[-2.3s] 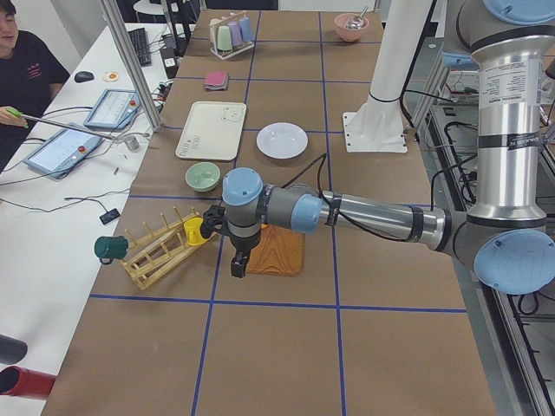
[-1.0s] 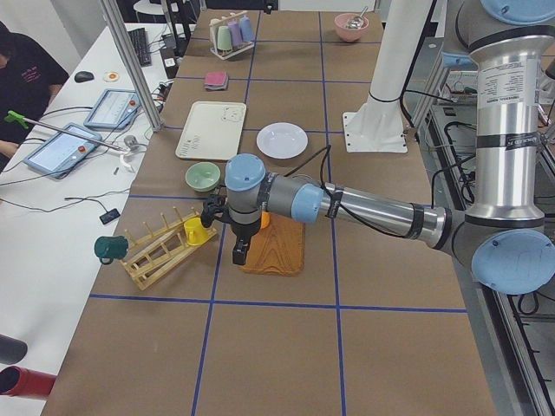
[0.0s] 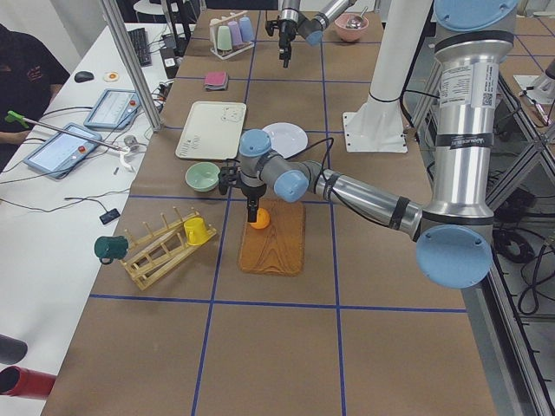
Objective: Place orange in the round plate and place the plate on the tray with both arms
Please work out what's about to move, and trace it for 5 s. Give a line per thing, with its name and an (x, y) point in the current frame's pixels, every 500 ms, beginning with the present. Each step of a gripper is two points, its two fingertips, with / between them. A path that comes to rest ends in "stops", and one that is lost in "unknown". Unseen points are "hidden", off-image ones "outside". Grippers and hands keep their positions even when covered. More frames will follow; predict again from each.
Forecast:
orange: (259, 218) (259, 218) (259, 218) (259, 218) (258, 212) (257, 206) (258, 195) (263, 162) (272, 145) (280, 143) (281, 144)
robot's left gripper: (252, 222)/(254, 200) (254, 218)/(255, 198) (253, 224)/(254, 204) (256, 226)/(256, 206) (258, 229)/(258, 209) (260, 225)/(260, 209) (256, 194)/(255, 178) (264, 159)/(261, 145) (277, 152)/(275, 139) (283, 152)/(281, 137) (282, 150)/(280, 134)
robot's right gripper: (281, 56)/(284, 63) (285, 67)/(289, 76) (288, 71)/(291, 80) (288, 71)/(292, 80) (288, 72)/(292, 80) (287, 72)/(291, 80) (282, 79)/(286, 89) (281, 93)/(284, 101) (286, 103)/(288, 110) (288, 106)/(291, 113) (289, 111)/(291, 117)

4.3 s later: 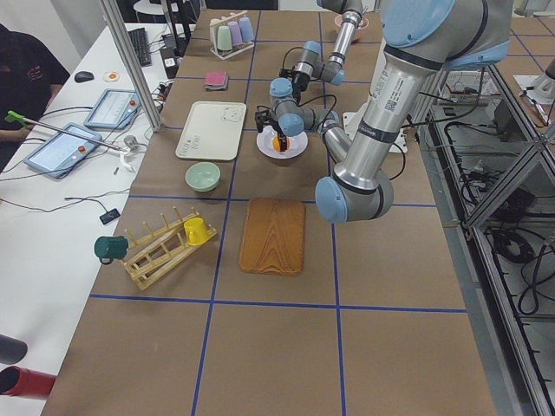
orange: (280, 143) (281, 144) (281, 145) (282, 146) (281, 147) (280, 148) (279, 150) (277, 152) (273, 150) (249, 141) (225, 133)
round white plate: (282, 140) (282, 140) (282, 140) (282, 141) (281, 143) (280, 145) (279, 146) (277, 147) (273, 146) (252, 137) (230, 128)
robot's left gripper: (282, 151)/(280, 138) (282, 151)/(280, 134) (279, 152)/(277, 135) (276, 156)/(274, 138) (275, 156)/(274, 138) (275, 156)/(273, 139) (266, 163)/(266, 144) (261, 172)/(263, 152) (259, 172)/(261, 152) (249, 189)/(255, 169) (244, 197)/(250, 177)
robot's right gripper: (288, 105)/(290, 112) (289, 110)/(291, 116) (289, 113)/(291, 118) (288, 117)/(290, 122) (287, 119)/(289, 125) (286, 121)/(288, 125) (283, 117)/(284, 119) (283, 117)/(283, 118) (276, 113)/(277, 114) (245, 99)/(245, 99) (232, 101)/(233, 102)

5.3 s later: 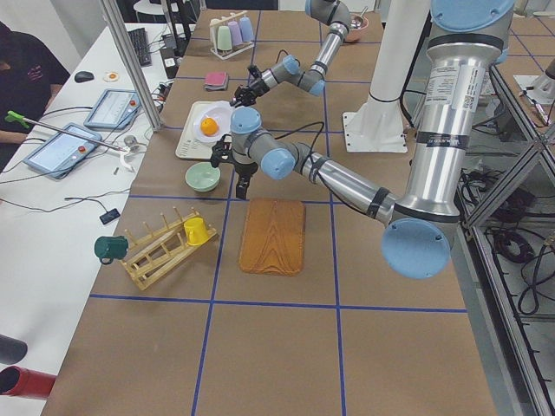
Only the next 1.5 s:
robot's left gripper: (243, 198)/(250, 178) (242, 199)/(249, 179) (234, 215)/(244, 194) (222, 260)/(236, 237)
robot's right gripper: (231, 103)/(232, 104) (235, 97)/(242, 99) (251, 58)/(253, 54) (252, 25)/(250, 19)

